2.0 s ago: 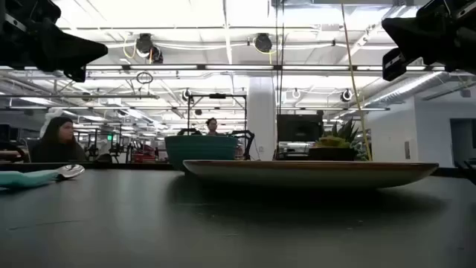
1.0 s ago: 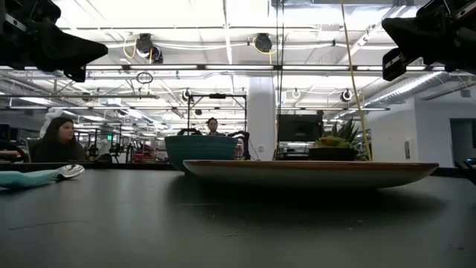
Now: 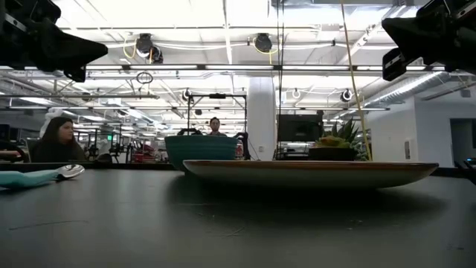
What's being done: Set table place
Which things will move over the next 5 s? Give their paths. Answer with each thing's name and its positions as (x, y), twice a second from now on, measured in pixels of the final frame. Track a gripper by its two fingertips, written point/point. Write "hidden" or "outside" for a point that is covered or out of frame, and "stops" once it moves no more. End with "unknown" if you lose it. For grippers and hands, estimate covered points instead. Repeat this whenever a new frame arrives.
left gripper: (107, 51)/(106, 48) (107, 51)/(106, 48) (107, 51)/(106, 48) (107, 50)/(106, 46) (107, 40)/(106, 36) (106, 19)/(104, 14) (107, 12)/(106, 7) (118, 16)/(118, 12) (144, 35)/(145, 32) (167, 69)/(169, 67) (173, 89)/(176, 86)

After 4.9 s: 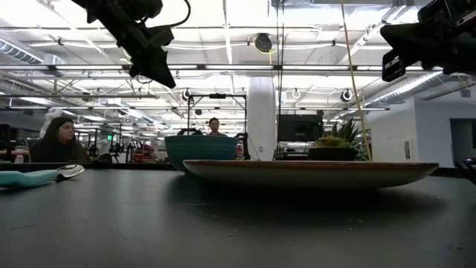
left gripper: (172, 88)/(175, 86) (178, 92)/(181, 89) (193, 94)/(196, 92) (191, 113)/(194, 112) (193, 116)/(196, 115) (191, 117)/(194, 115) (192, 117)/(195, 116) (191, 119)/(195, 118) (191, 121)/(195, 121) (190, 124)/(196, 124) (192, 132)/(197, 134)

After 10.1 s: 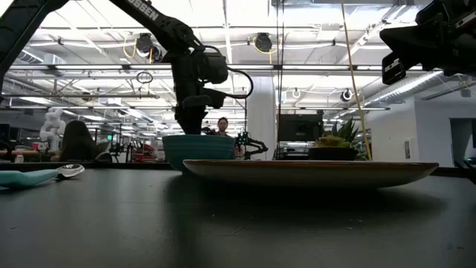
teal ribbed bowl: (199, 154) (199, 154) (200, 153) (200, 152) (199, 143) (201, 137) (202, 134) (207, 127) (212, 120) (211, 111) (212, 92)
left gripper: (192, 148)/(194, 150) (192, 148)/(194, 149) (193, 148)/(195, 149) (193, 145)/(195, 146) (196, 132)/(198, 133) (197, 126)/(199, 127) (199, 123)/(201, 124) (204, 114)/(206, 115) (209, 105)/(211, 106) (208, 97)/(210, 98) (208, 78)/(210, 78)

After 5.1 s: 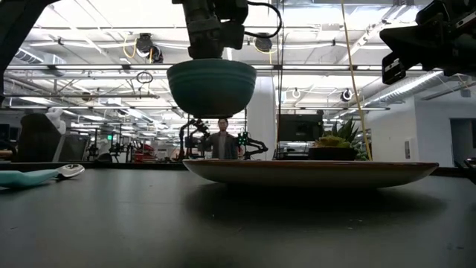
teal ribbed bowl: (212, 89) (221, 77) (238, 71) (241, 93) (249, 92) (258, 91) (257, 105) (253, 126) (253, 133) (252, 136) (250, 139)
left gripper: (208, 74)/(210, 74) (219, 60)/(221, 60) (238, 52)/(240, 51) (239, 76)/(242, 75) (244, 76)/(247, 76) (249, 77)/(252, 76) (247, 90)/(250, 90) (243, 110)/(246, 110) (243, 117)/(246, 117) (243, 120)/(246, 121) (243, 123)/(246, 124)

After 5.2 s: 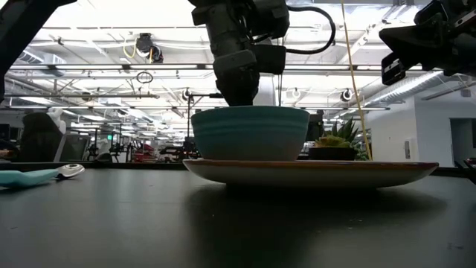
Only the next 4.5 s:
left gripper: (242, 124)/(245, 125) (242, 124)/(245, 125) (242, 124)/(247, 125) (242, 124)/(247, 125) (241, 122)/(246, 123) (243, 110)/(248, 110) (248, 92)/(252, 91) (240, 63)/(244, 60) (210, 21)/(214, 17) (183, 22)/(187, 19)

